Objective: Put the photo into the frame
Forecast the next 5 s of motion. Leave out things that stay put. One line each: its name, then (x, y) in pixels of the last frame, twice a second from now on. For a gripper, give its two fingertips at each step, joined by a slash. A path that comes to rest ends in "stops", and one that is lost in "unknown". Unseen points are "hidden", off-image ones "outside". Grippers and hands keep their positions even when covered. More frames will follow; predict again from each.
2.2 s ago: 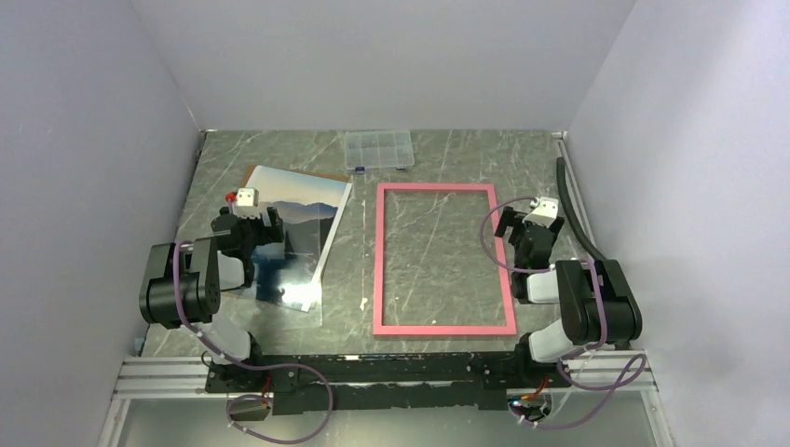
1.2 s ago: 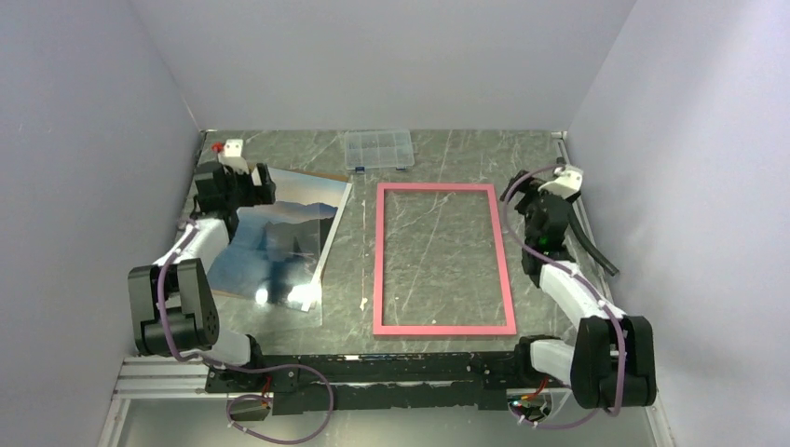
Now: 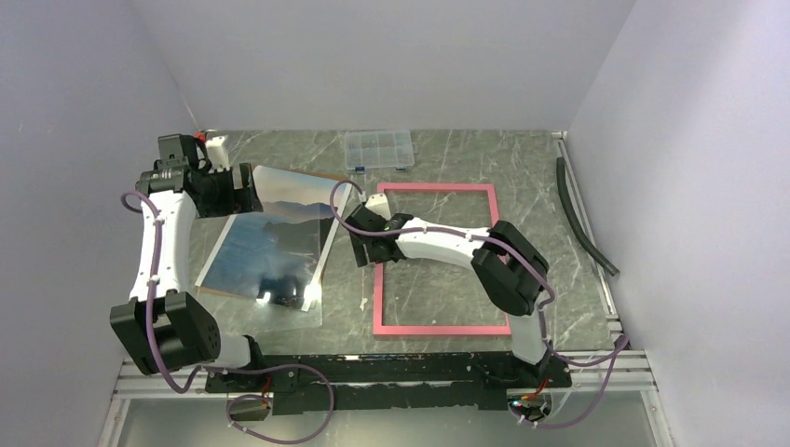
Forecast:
pink wooden picture frame: (442, 257) (435, 250) (412, 229) (374, 211) (353, 222) (349, 221) (363, 219) (387, 221) (405, 228) (412, 238) (410, 249)
robot's left gripper: (228, 213)/(261, 208) (236, 212)/(268, 208) (269, 228)/(298, 228) (280, 213)/(307, 215) (280, 202)/(306, 204) (298, 185)/(324, 190) (326, 187)/(351, 198) (339, 193)/(364, 207) (331, 216)/(357, 229) (327, 226)/(353, 238) (311, 224)/(338, 236)
robot's right gripper: (368, 257)/(399, 249) (372, 252)/(381, 250) (354, 232)/(360, 231) (330, 180)/(336, 183) (311, 188)/(315, 193) (327, 168)/(332, 179) (352, 161)/(363, 180) (380, 168)/(398, 183) (427, 186)/(435, 191) (453, 212)/(461, 216) (467, 241)/(477, 243)

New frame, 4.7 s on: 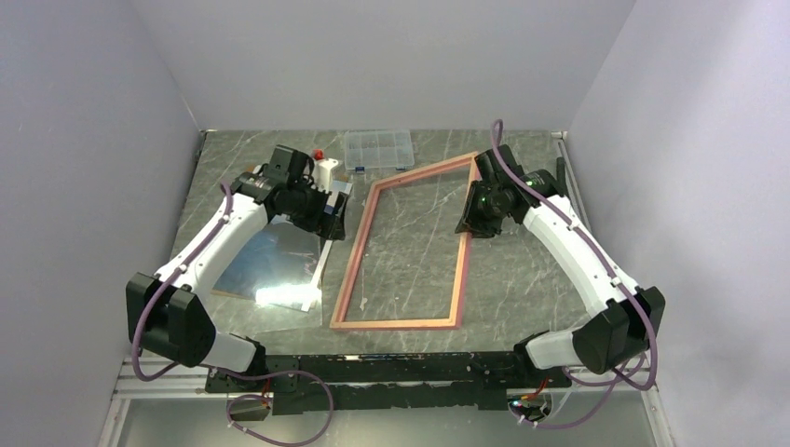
robot's left gripper: (317, 225)/(344, 236) (311, 231)/(337, 244) (313, 228)/(335, 242) (317, 229)/(336, 243) (318, 232)/(335, 248) (332, 246)/(347, 266) (338, 248)/(353, 270) (264, 172)/(293, 184) (165, 231)/(199, 234) (171, 253)/(200, 255) (179, 254)/(203, 256)
robot's right gripper: (459, 231)/(468, 234) (474, 247)/(483, 249) (480, 252)/(488, 254) (476, 260)/(483, 261) (468, 258)/(491, 262) (469, 237)/(488, 240) (469, 225)/(491, 230) (418, 191)/(453, 198) (318, 236)/(350, 233) (307, 256)/(334, 257) (307, 270)/(331, 271)

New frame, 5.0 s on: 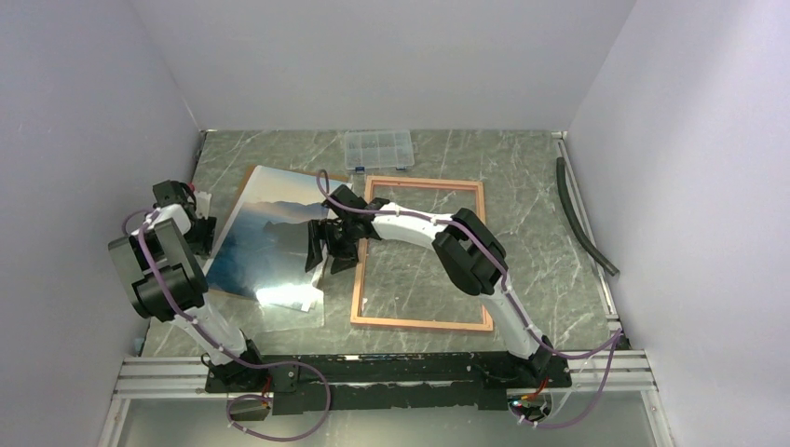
clear plastic sheet: (275, 272) (278, 273) (269, 268) (268, 267) (276, 258) (312, 237) (393, 252) (409, 254) (415, 254) stops
robot's left gripper: (179, 255)/(204, 257) (185, 259)/(208, 262) (189, 259)/(208, 262) (193, 260)/(210, 263) (188, 256)/(213, 259) (191, 229)/(225, 233) (238, 216)/(269, 227) (278, 220)/(305, 236) (290, 223)/(315, 240) stops
robot's right gripper: (307, 270)/(331, 272) (304, 278)/(327, 283) (298, 267)/(317, 275) (294, 264)/(311, 272) (307, 258)/(307, 259) (351, 219)/(351, 219) (430, 253)/(430, 253) (455, 256)/(456, 256) (460, 259)/(460, 259) (463, 259)/(464, 259) (466, 262)/(466, 262)

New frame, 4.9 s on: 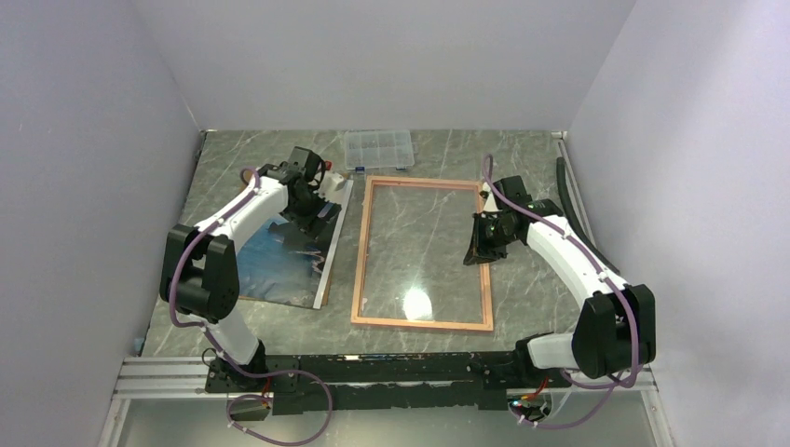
clear plastic sheet: (421, 256) (417, 255) (412, 255) (407, 251) (406, 248) (404, 247) (398, 246) (394, 251) (391, 255) (398, 257) (410, 258)
robot's left gripper: (292, 220)/(317, 239) (302, 229)/(326, 246) (311, 236)/(333, 252) (325, 245)/(345, 261) (327, 247)/(346, 261) (324, 251)/(343, 262) (301, 226)/(326, 235) (316, 238)/(338, 249) (320, 252)/(336, 262) (318, 243)/(340, 255) (316, 234)/(337, 247)
robot's right gripper: (466, 262)/(466, 262) (460, 258)/(461, 258) (455, 260)/(455, 260) (443, 252)/(443, 252) (440, 245)/(440, 245) (442, 243)/(443, 243) (434, 245)/(434, 245) (433, 261)/(437, 263) (434, 269)/(439, 272) (447, 269)/(447, 270) (458, 274)/(458, 274)

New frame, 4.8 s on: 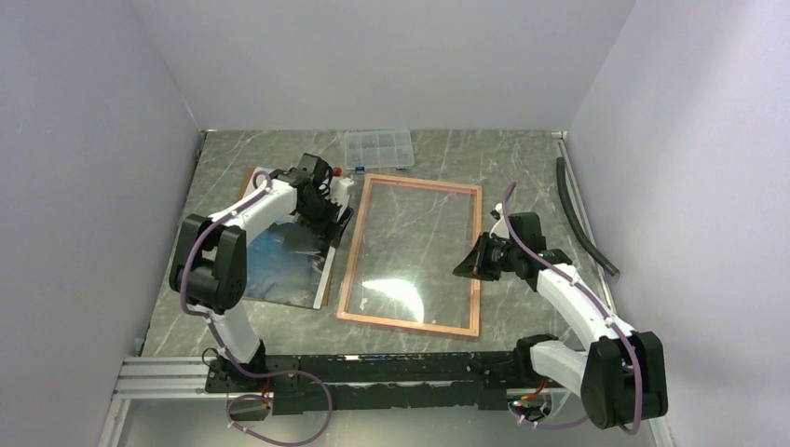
robot's left gripper: (316, 233)/(338, 246) (317, 237)/(337, 249) (323, 239)/(342, 252) (323, 239)/(341, 252) (323, 239)/(341, 252) (326, 243)/(343, 256) (328, 243)/(342, 254) (333, 245)/(341, 252) (335, 247)/(341, 252) (336, 249)/(341, 253) (338, 252)/(342, 254)
robot's right gripper: (456, 271)/(456, 271) (460, 273)/(460, 273) (462, 272)/(462, 272) (462, 269)/(463, 270) (465, 270)/(465, 271) (461, 261)/(461, 262) (457, 259)/(457, 259) (453, 257)/(453, 257) (451, 263)/(451, 263) (449, 252)/(449, 252) (447, 247)/(447, 247)

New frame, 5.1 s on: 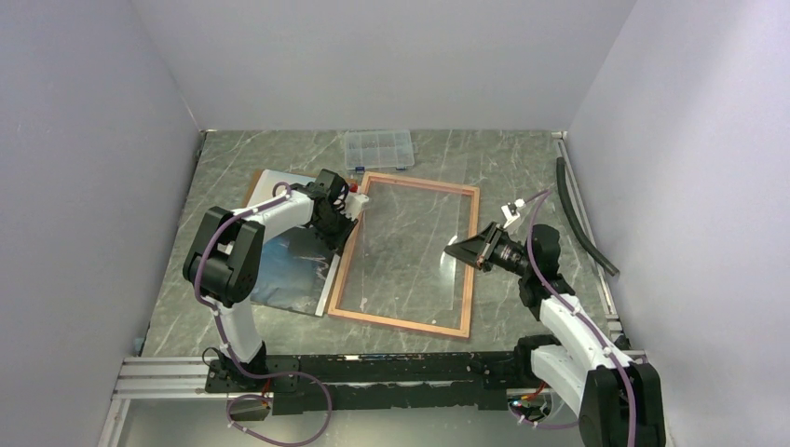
robot's left gripper: (339, 252)/(342, 254) (339, 252)/(341, 254) (339, 252)/(341, 254) (338, 253)/(340, 254) (338, 253)/(340, 254) (338, 253)/(340, 254) (338, 254)/(340, 255) (339, 256)/(340, 257) (339, 257)/(340, 257) (338, 249)/(340, 250) (254, 209)/(279, 216)
robot's right gripper: (446, 248)/(446, 248) (446, 251)/(446, 252) (450, 259)/(450, 259) (450, 265)/(451, 266) (449, 265)/(459, 273) (450, 264)/(469, 275) (455, 254)/(472, 263) (451, 264)/(466, 270) (449, 268)/(465, 272) (446, 257)/(464, 262) (356, 230)/(377, 229)

